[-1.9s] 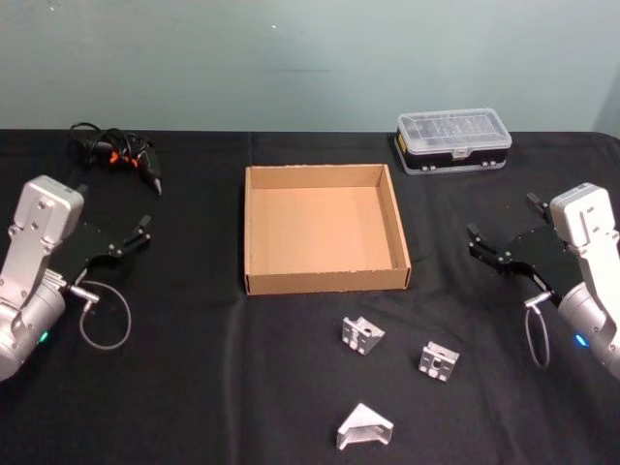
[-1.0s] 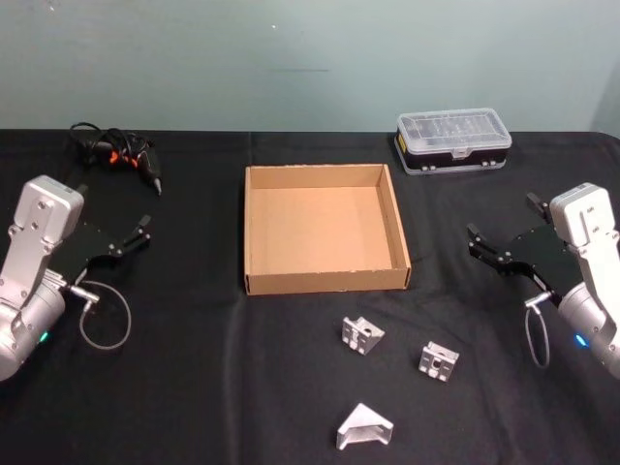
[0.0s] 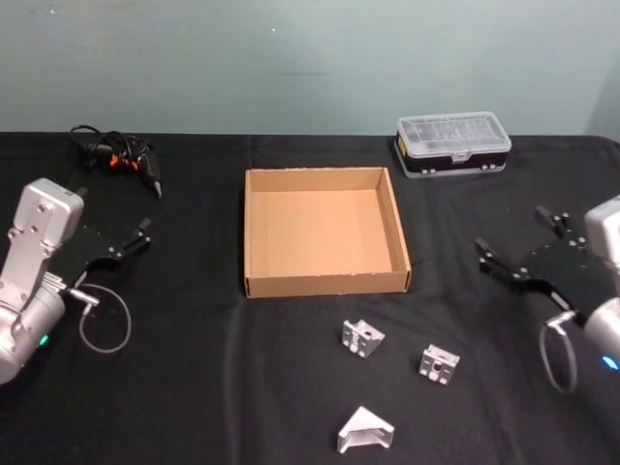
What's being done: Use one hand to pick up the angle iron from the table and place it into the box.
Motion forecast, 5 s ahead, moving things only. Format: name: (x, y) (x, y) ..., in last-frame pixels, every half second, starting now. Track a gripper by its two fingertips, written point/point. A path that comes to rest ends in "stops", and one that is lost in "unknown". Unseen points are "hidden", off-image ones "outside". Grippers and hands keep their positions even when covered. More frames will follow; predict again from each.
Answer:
silver angle bracket: (439, 362) (439, 362) (439, 362) (439, 362) (438, 362) (439, 359) (441, 357) (412, 284) (381, 230) (357, 223) (338, 241)
robot's right gripper: (484, 244)/(539, 212) (472, 335)/(518, 288) (442, 392)/(474, 333) (425, 391)/(456, 336) (428, 383)/(452, 342) (438, 370)/(446, 355) (443, 363)/(446, 357) (422, 290)/(426, 284) (380, 223)/(384, 218) (358, 205)/(362, 201) (354, 208)/(365, 197)

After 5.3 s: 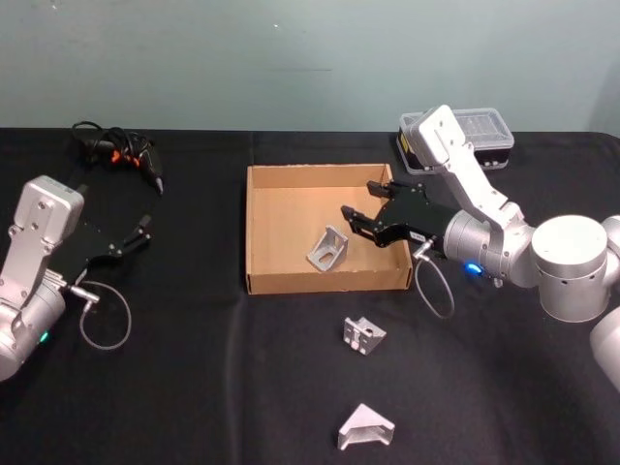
robot's right gripper: (348, 213)/(370, 191) (349, 223)/(389, 185) (364, 244)/(405, 203) (375, 282)/(415, 235) (370, 320)/(407, 271) (359, 353)/(394, 304) (350, 357)/(386, 310) (341, 354)/(377, 308) (336, 354)/(372, 308) (338, 350)/(370, 311) (347, 340)/(362, 320)

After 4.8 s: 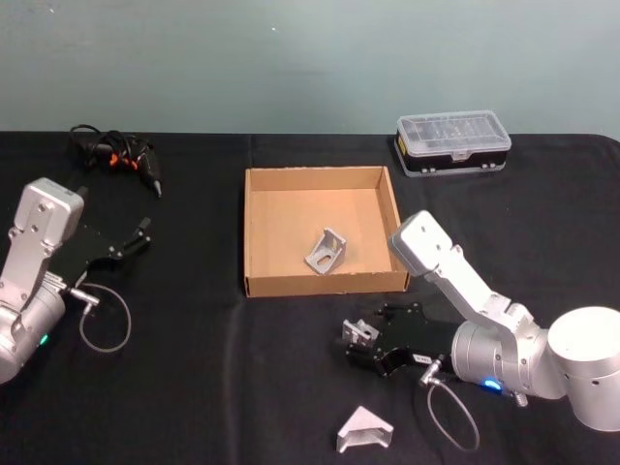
silver angle bracket: (360, 335) (361, 336) (360, 297) (359, 257) (361, 218) (372, 190) (361, 200) (351, 209) (347, 213) stops
robot's right gripper: (343, 344)/(365, 316) (353, 334)/(359, 327) (355, 331)/(359, 326) (356, 287)/(360, 282) (352, 219)/(357, 214) (366, 187)/(371, 184) (360, 193)/(365, 189) (353, 195)/(369, 183) (342, 203)/(379, 174) (347, 211)/(392, 176) (376, 270)/(418, 223)

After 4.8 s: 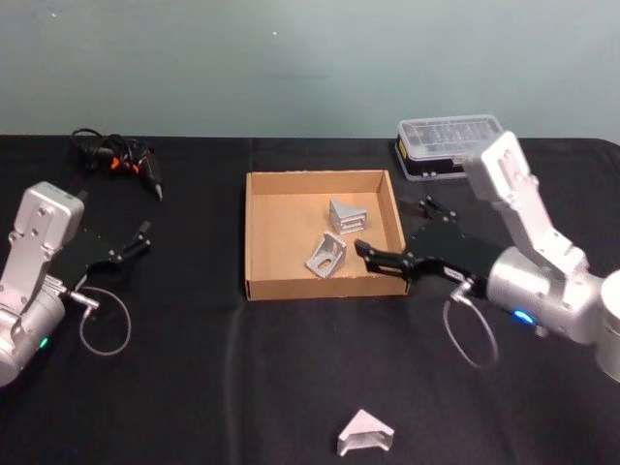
silver angle bracket: (365, 428) (365, 428) (365, 428) (365, 428) (365, 428) (365, 429) (365, 430) (365, 432) (366, 439) (364, 425) (358, 324)
robot's right gripper: (361, 242)/(403, 201) (395, 313)/(431, 258) (408, 399)/(427, 327) (399, 456)/(410, 380) outside/(406, 397) outside/(394, 395) (379, 462)/(389, 394) (381, 445)/(386, 408) (387, 430)/(388, 422) (387, 421)/(388, 414) (381, 321)/(384, 316)

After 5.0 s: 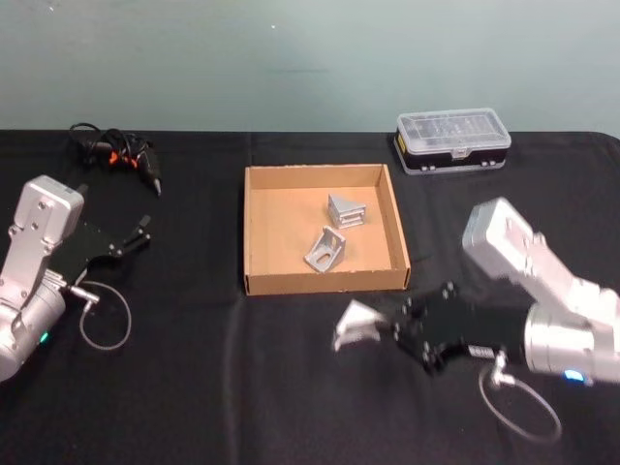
silver angle bracket: (358, 324) (340, 254) (326, 197) (328, 202) (333, 228) stops
robot's right gripper: (381, 321)/(384, 316) (357, 231)/(360, 227) (342, 199)/(346, 196) (339, 199)/(347, 191) (328, 208)/(354, 183) (322, 215)/(361, 178) (347, 207)/(395, 171) (381, 202)/(439, 173) stops

